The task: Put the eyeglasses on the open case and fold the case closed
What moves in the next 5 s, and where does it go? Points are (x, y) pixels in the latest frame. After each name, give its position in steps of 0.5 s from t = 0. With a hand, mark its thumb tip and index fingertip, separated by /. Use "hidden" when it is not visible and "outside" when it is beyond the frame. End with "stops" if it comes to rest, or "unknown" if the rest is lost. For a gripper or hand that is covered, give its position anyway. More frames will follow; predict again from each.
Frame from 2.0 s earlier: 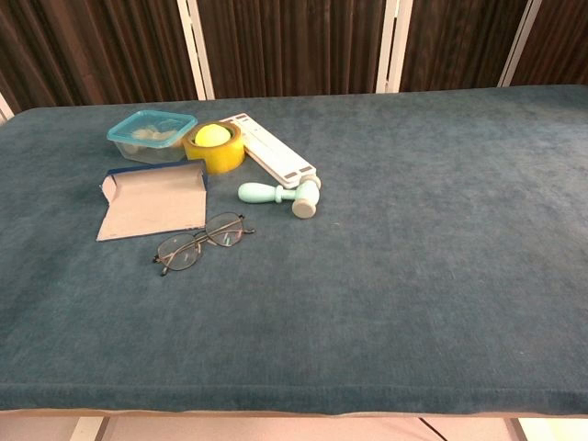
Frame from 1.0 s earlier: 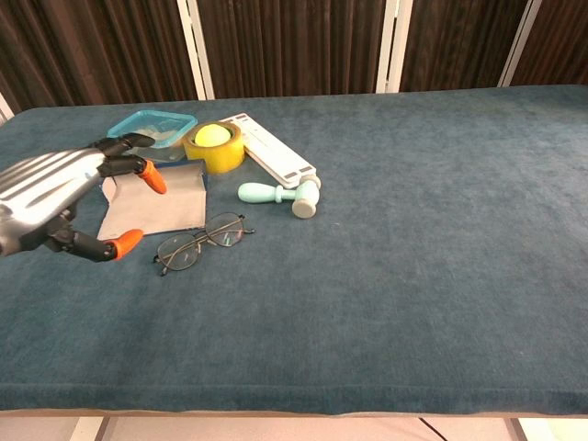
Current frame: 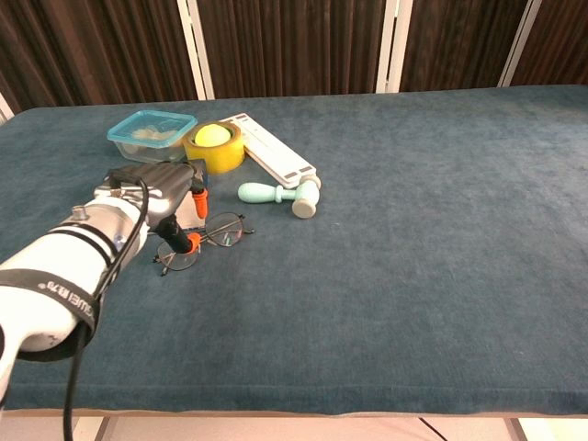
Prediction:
wire-frame eyeglasses: (202, 242) (202, 242) (207, 244) (215, 254) (208, 247) (199, 222) (182, 195) (156, 188) stops
robot hand with orange fingertips: (198, 236)/(202, 217) (200, 242)/(203, 221) (210, 251)/(212, 232) (221, 259)/(223, 247) (211, 246)/(211, 240) (199, 219)/(199, 214) (179, 192)/(179, 187) (155, 185)/(154, 180) (147, 183)/(146, 178) (162, 188)/(165, 176) (198, 200)/(205, 172)

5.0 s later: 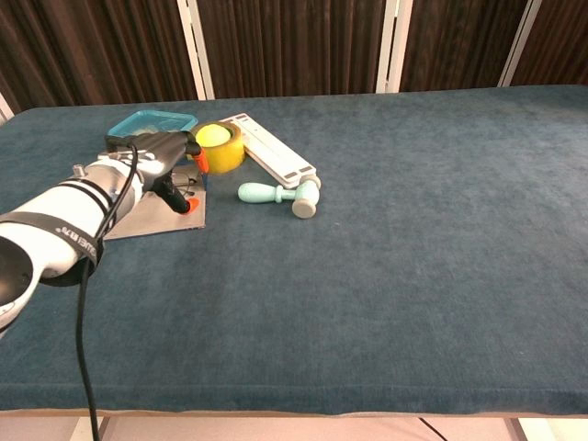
blue folding glasses case: (154, 199) (154, 199) (154, 199) (152, 199) (149, 198) (150, 183) (150, 184) (151, 189) (156, 198) (148, 202) (146, 200)
robot hand with orange fingertips: (198, 200)/(205, 172) (174, 231)/(183, 201) (164, 232)/(175, 201) (159, 234)/(168, 209) (155, 234)/(164, 210) (152, 196)/(155, 187) (143, 193)/(146, 184) (145, 192)/(147, 183) (145, 196)/(148, 186) (131, 187)/(136, 179) (134, 182)/(137, 175)

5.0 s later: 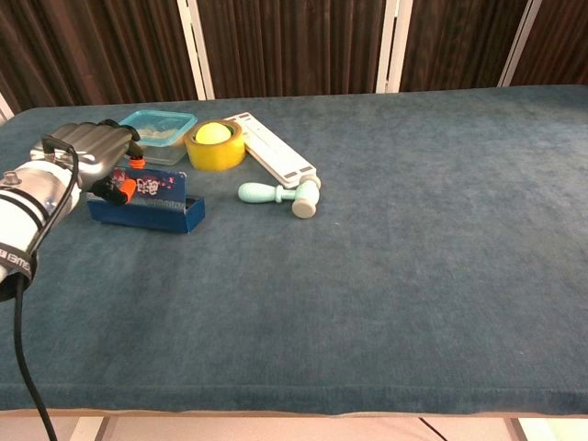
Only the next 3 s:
robot hand with orange fingertips: (134, 182)/(137, 175) (143, 185)/(147, 178) (151, 182)/(158, 172) (156, 187)/(174, 148) (141, 214)/(173, 162) (138, 224)/(166, 186) (144, 220)/(173, 176)

